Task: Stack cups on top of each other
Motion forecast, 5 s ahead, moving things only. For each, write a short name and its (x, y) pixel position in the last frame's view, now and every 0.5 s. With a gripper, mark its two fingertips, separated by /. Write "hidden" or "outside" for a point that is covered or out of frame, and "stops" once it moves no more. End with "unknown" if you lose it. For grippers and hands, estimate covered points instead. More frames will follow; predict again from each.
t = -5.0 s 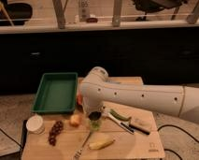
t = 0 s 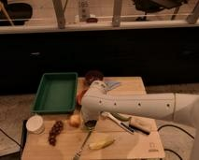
small metal cup: (90, 124) (90, 123) (90, 123) (89, 123) (89, 123) (88, 123) (88, 123) (87, 123) stops
translucent green cup: (90, 126) (89, 126) (89, 126) (88, 126) (88, 126) (88, 126) (87, 126) (87, 126) stops
robot's right gripper: (89, 124)/(84, 125) (87, 124)/(83, 125) (85, 125)/(83, 125) (84, 125)/(81, 125) (84, 125)/(81, 125) (83, 124)/(81, 125) (83, 124)/(81, 124) (83, 122)/(81, 123) (83, 122)/(81, 122) stops

